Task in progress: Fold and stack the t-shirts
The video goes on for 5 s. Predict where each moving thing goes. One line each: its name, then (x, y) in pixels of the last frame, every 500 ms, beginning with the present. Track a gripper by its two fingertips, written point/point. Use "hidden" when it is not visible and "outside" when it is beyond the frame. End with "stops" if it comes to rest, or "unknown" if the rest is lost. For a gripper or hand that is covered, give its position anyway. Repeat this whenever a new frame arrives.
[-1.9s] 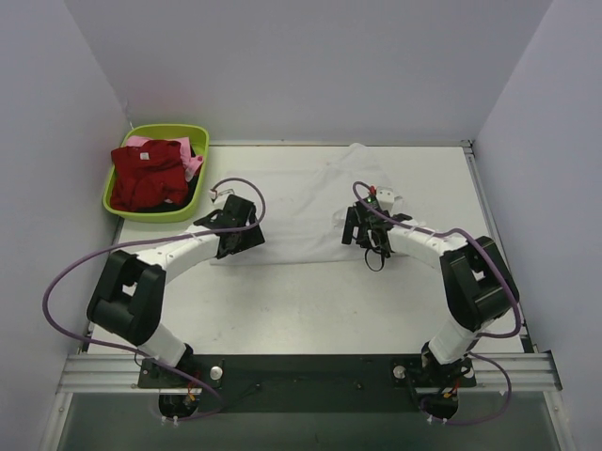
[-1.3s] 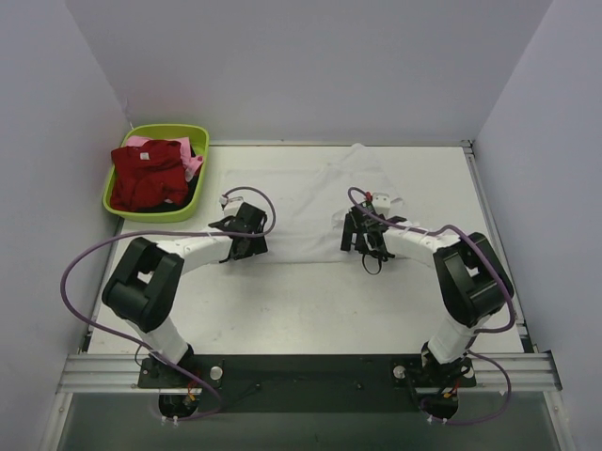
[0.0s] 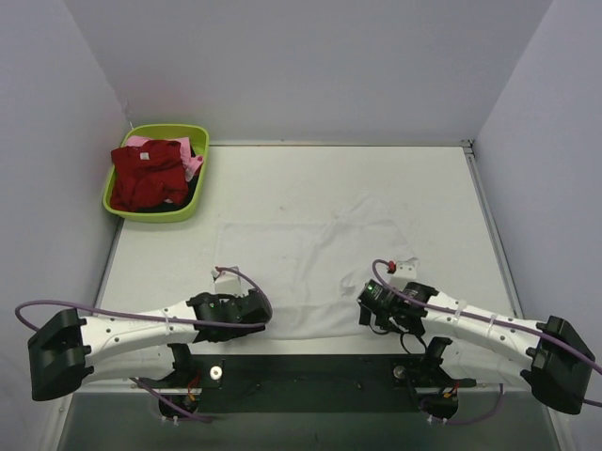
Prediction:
robot's left gripper: (227, 328)/(257, 321) (216, 242)/(247, 228) (205, 228)/(229, 214) (213, 224)/(230, 212) (219, 222)/(231, 213) (216, 227)/(227, 220) (221, 225)/(224, 223) stops
robot's right gripper: (368, 318)/(405, 325) (364, 217)/(399, 231) (382, 182)/(411, 198) (388, 175)/(413, 192) (385, 175)/(410, 192) (380, 175)/(405, 192) (380, 175)/(405, 192) (376, 190)/(397, 204) (376, 193)/(389, 203) (371, 192)/(382, 200) (372, 197)/(374, 198)

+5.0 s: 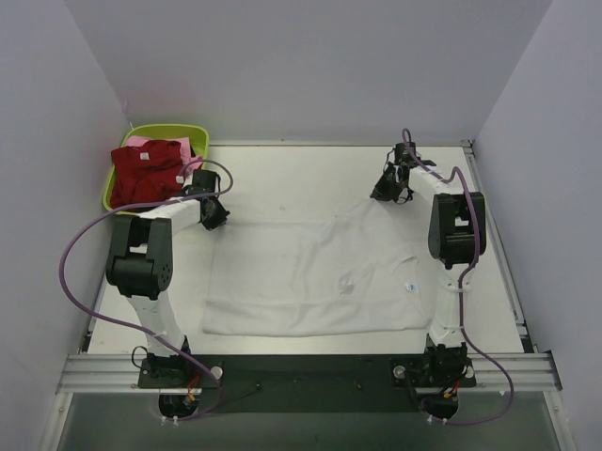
white t-shirt: (317, 273) (317, 273) (316, 274) (315, 286) (314, 294) stops
robot's left gripper: (222, 223)/(222, 223) (218, 222)/(218, 222) (209, 227)/(209, 227) (209, 254)/(209, 254) (215, 269)/(215, 269) (208, 273)/(213, 270) (202, 279)/(224, 262) (202, 261)/(224, 246) (202, 284)/(221, 271) (206, 291)/(218, 283) (206, 294)/(214, 288)
robot's right gripper: (372, 197)/(374, 198) (376, 193)/(378, 194) (395, 202)/(397, 203) (407, 238)/(410, 239) (402, 274)/(405, 275) (396, 298)/(410, 305) (379, 278)/(411, 290) (346, 262)/(375, 269) (305, 259)/(335, 261) (261, 262)/(290, 260) (225, 277)/(249, 280)

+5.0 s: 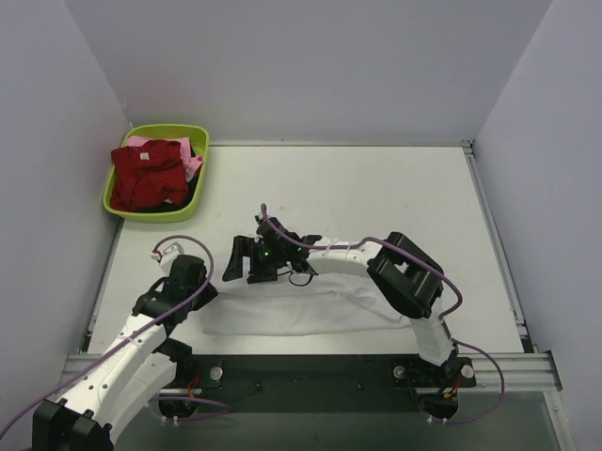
robot's left gripper: (206, 294)/(214, 288) (204, 293)/(212, 287) (200, 269)/(207, 264) (209, 260)/(216, 255) (220, 261)/(227, 256) (221, 259)/(229, 255) (221, 260)/(229, 256) (221, 265)/(229, 260) stops
robot's right gripper: (224, 278)/(248, 281) (224, 283)/(245, 287) (224, 283)/(245, 287) (250, 262)/(278, 257) (349, 272)/(376, 271) (356, 275)/(375, 275) (368, 283)/(373, 283) (357, 303)/(359, 303) (359, 304)/(362, 304) (387, 293)/(390, 293) (371, 311)/(373, 311)

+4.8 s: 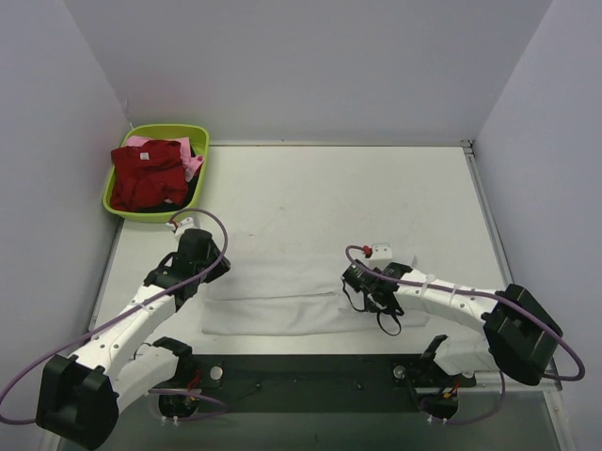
white t-shirt: (314, 295) (307, 300) (307, 300) (307, 300) (306, 299) (295, 283) (279, 260) (276, 250) (280, 249) (284, 249) (316, 244)
robot's left gripper: (221, 266)/(228, 262) (221, 267)/(228, 263) (221, 267)/(230, 263) (210, 257)/(237, 245) (206, 262)/(233, 250) (201, 259)/(228, 246) (199, 261)/(226, 248) (214, 265)/(239, 253) (221, 275)/(245, 262) (230, 285)/(255, 274) (281, 297)/(309, 292)
robot's right gripper: (378, 305)/(380, 305) (359, 322)/(362, 321) (375, 287)/(378, 287) (343, 270)/(375, 279) (343, 265)/(373, 278) (328, 233)/(355, 249) (288, 172)/(309, 189) (309, 154)/(328, 173) (329, 159)/(353, 169) (332, 192)/(359, 199) (338, 200)/(366, 208)

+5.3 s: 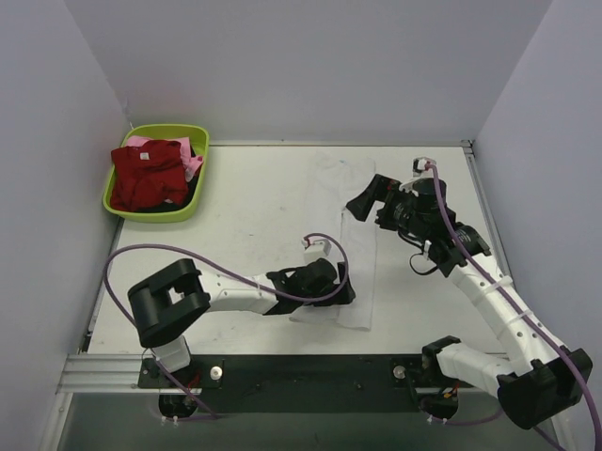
white t-shirt: (338, 241) (341, 241) (341, 241) (338, 240) (330, 239) (323, 239) stops
robot's left gripper: (326, 296)/(354, 295) (329, 264)/(358, 266) (248, 248)/(277, 242) (237, 251)/(266, 245) (229, 249)/(258, 241) (233, 260)/(261, 252) (254, 299)/(280, 293) (281, 320)/(306, 317) (296, 316)/(314, 310) (299, 317)/(299, 317) (289, 315)/(289, 315)
robot's right gripper: (348, 204)/(378, 211) (341, 212)/(370, 222) (308, 205)/(332, 216) (295, 202)/(319, 212) (275, 203)/(299, 211) (271, 197)/(295, 205) (325, 205)/(357, 209) (357, 257)/(391, 261) (362, 267)/(397, 272) (363, 278)/(395, 282) (359, 299)/(387, 303)

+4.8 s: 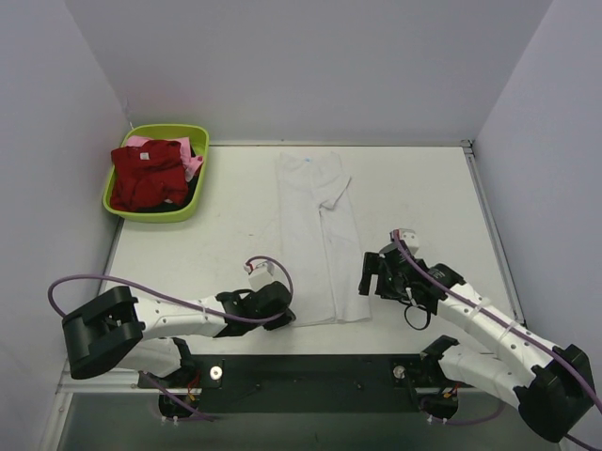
white t-shirt: (320, 239) (319, 239) (319, 239) (319, 239) (318, 241) (317, 249) (315, 247) (316, 235) (317, 227) (316, 220) (315, 216)
robot's left gripper: (293, 316)/(293, 316) (290, 314)/(290, 314) (291, 313)/(291, 313) (291, 313)/(291, 313) (288, 314)/(288, 314) (275, 330)/(275, 330) (281, 312)/(281, 312) (273, 288)/(273, 288) (285, 255)/(285, 255) (283, 222)/(283, 222) (272, 226)/(291, 217)
robot's right gripper: (360, 288)/(391, 292) (362, 316)/(384, 320) (359, 315)/(379, 320) (358, 311)/(370, 314) (355, 312)/(358, 313) (360, 325)/(362, 326) (351, 308)/(353, 309) (353, 281)/(356, 282) (351, 252)/(354, 253) (344, 221)/(346, 222) (336, 206)/(349, 210)

